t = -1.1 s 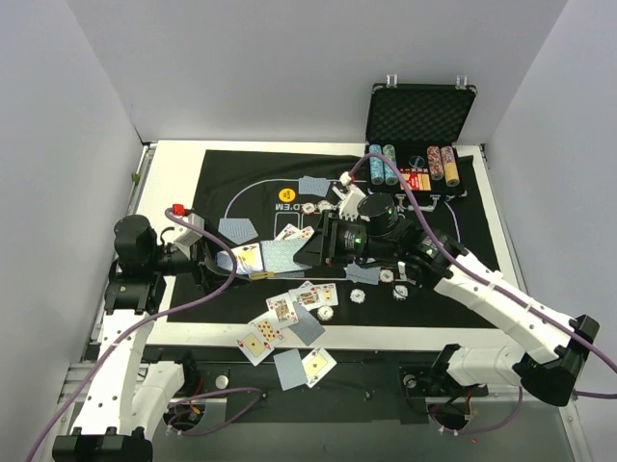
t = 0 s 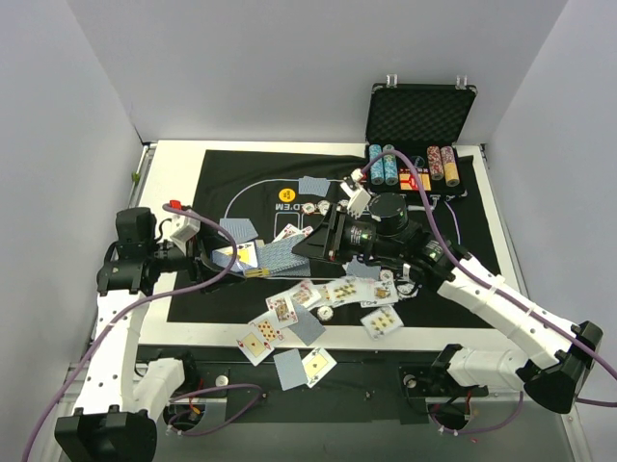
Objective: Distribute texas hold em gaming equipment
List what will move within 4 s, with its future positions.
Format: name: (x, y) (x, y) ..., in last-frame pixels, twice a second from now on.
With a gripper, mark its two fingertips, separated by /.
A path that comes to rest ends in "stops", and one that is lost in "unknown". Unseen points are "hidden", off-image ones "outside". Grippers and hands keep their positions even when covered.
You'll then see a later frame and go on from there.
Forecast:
blue and yellow card box: (238, 259) (238, 263) (238, 263) (238, 263) (238, 261) (238, 260) (240, 264) (245, 287) (248, 310)
playing card with black clubs: (382, 321) (410, 342) stops
blue-backed playing card: hidden (320, 290) (329, 342) stops
deck of blue-backed cards: (282, 256) (287, 260) (294, 264) (301, 280) stops
left gripper: (239, 276)/(234, 247) (238, 280)/(234, 249) (238, 280)/(234, 249) (238, 280)/(234, 249) (239, 279)/(234, 248) (239, 278)/(234, 247) (238, 282)/(237, 251) (235, 284)/(242, 257) (231, 272)/(240, 252)
right gripper: (291, 249)/(294, 253) (298, 258)/(300, 262) (307, 263)/(310, 267) (321, 247)/(324, 255) (294, 252)/(297, 259) (274, 256)/(276, 260) (301, 250)/(304, 256) (328, 247)/(331, 256) (334, 242)/(338, 255)

